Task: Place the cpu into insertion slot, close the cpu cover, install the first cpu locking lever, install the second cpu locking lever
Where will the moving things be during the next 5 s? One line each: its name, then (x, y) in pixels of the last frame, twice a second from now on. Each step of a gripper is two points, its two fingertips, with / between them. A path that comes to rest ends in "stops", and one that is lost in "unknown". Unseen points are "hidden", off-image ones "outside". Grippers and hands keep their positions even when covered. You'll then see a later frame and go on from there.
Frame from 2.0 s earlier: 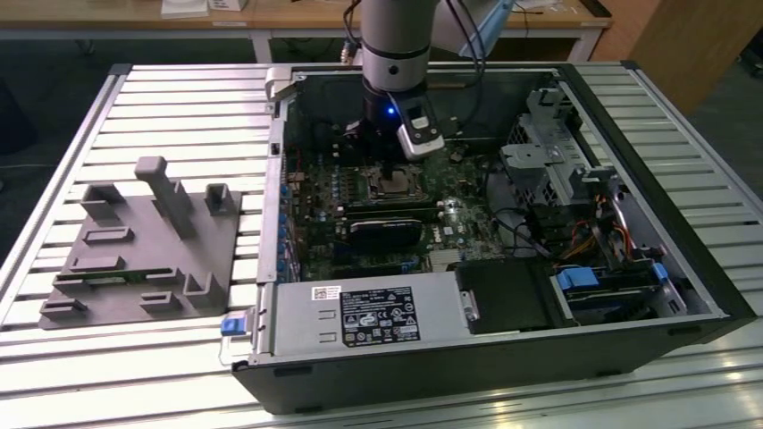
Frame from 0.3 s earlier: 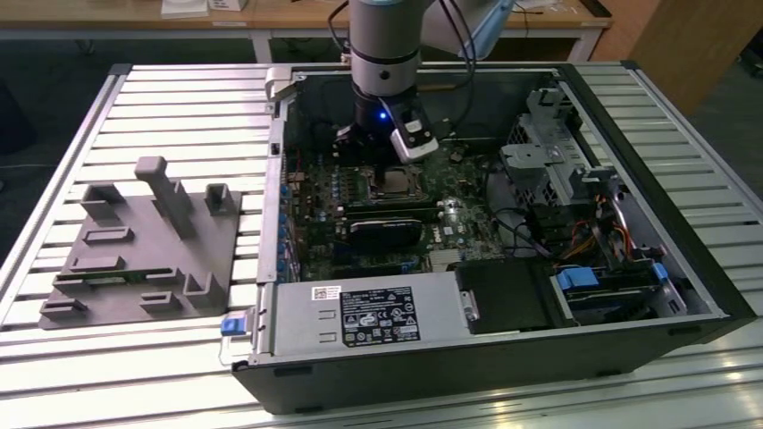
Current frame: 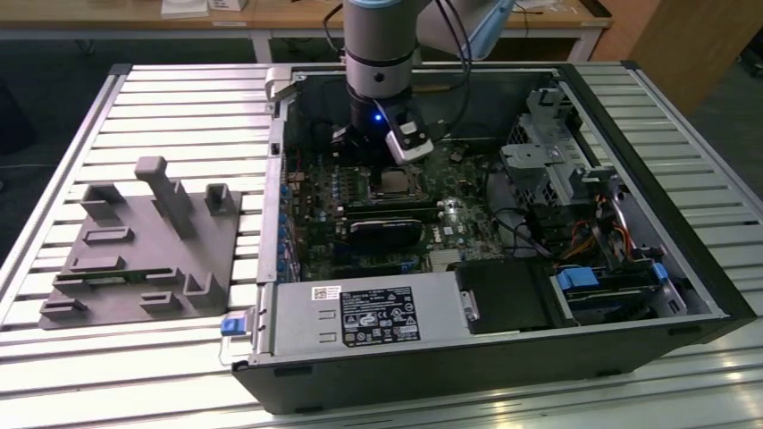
gripper: (378, 188)/(378, 188) (376, 189)/(375, 189) (376, 190)/(375, 190) (376, 191)/(375, 191) (378, 191)/(377, 191) (379, 191)/(378, 191) (379, 189)/(378, 189) (380, 187)/(379, 187) (385, 187)/(385, 187) (392, 186)/(392, 186) (395, 186)/(394, 186)

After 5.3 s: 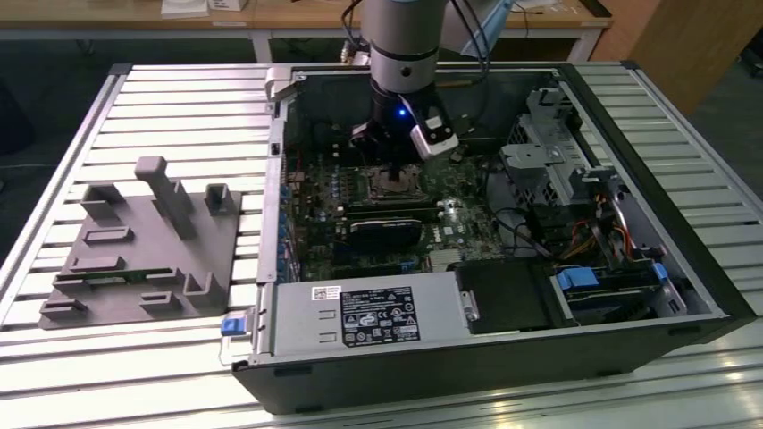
gripper: (395, 183)/(395, 183) (396, 177)/(395, 177) (396, 174)/(396, 174) (396, 174)/(396, 174) (396, 173)/(396, 173) (396, 171)/(396, 171) (397, 171)/(396, 171) (394, 171)/(394, 171) (391, 171)/(391, 171) (388, 171)/(387, 171) (384, 171)/(383, 171)

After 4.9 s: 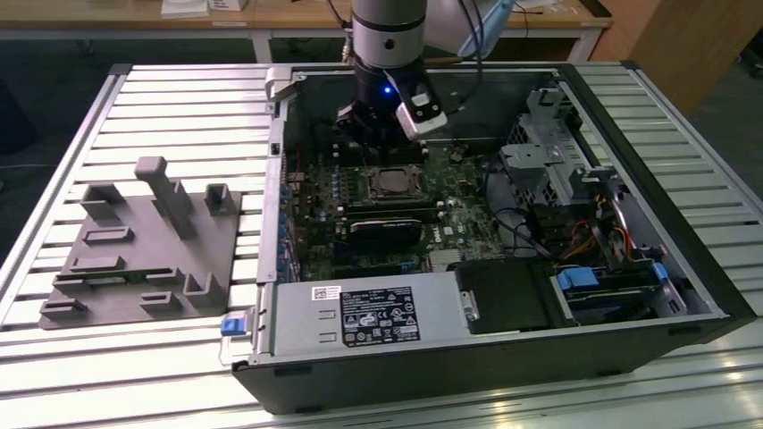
gripper: (385, 171)/(384, 171) (381, 172)/(381, 172) (378, 172)/(378, 172) (374, 172)/(373, 172) (370, 172)/(370, 172) (367, 172)/(367, 172) (365, 173)/(365, 173) (362, 173)/(362, 173) stops

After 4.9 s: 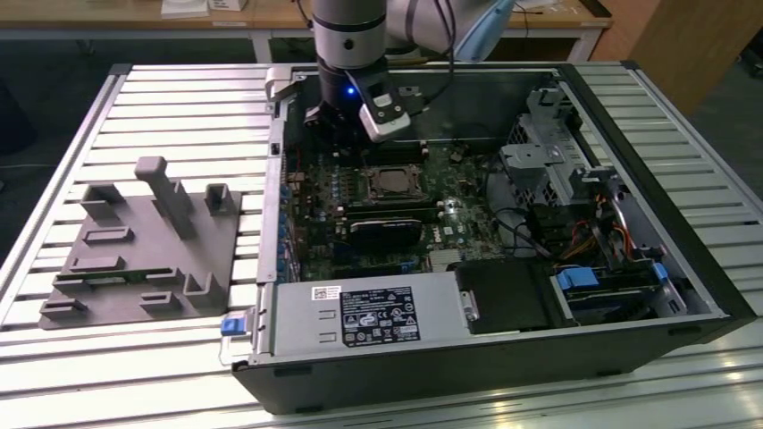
metal cpu locking lever: (360, 154) (360, 154) (361, 154) (361, 153) (361, 153) (361, 153) (366, 154) (372, 155) (378, 156) (384, 158) (386, 158)
gripper: (358, 173)/(358, 173) (357, 172)/(357, 172) (356, 167)/(355, 167) (353, 160)/(352, 160) (350, 155)/(350, 155) (350, 154)/(350, 154) (350, 152)/(350, 152) (352, 152)/(351, 152) (360, 152)/(359, 152) (371, 151)/(370, 151) (383, 151)/(383, 150)

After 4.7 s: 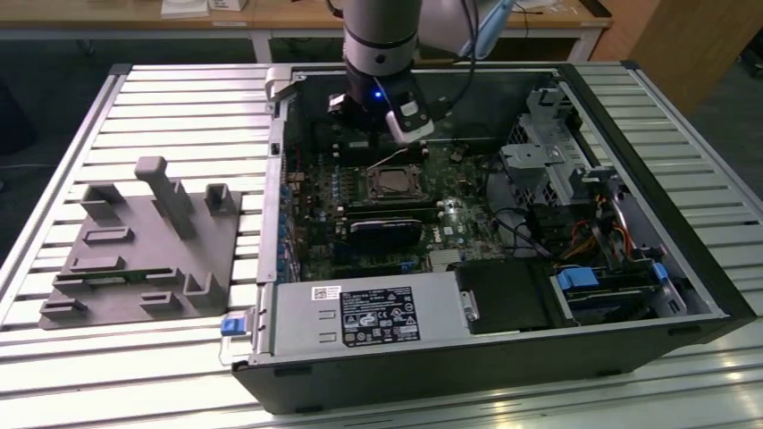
gripper: (376, 151)/(375, 151) (387, 150)/(387, 150) (389, 151)/(389, 151) (390, 153)/(390, 153) (391, 157)/(391, 156) (394, 159)/(394, 159) (396, 162)/(396, 162) stops

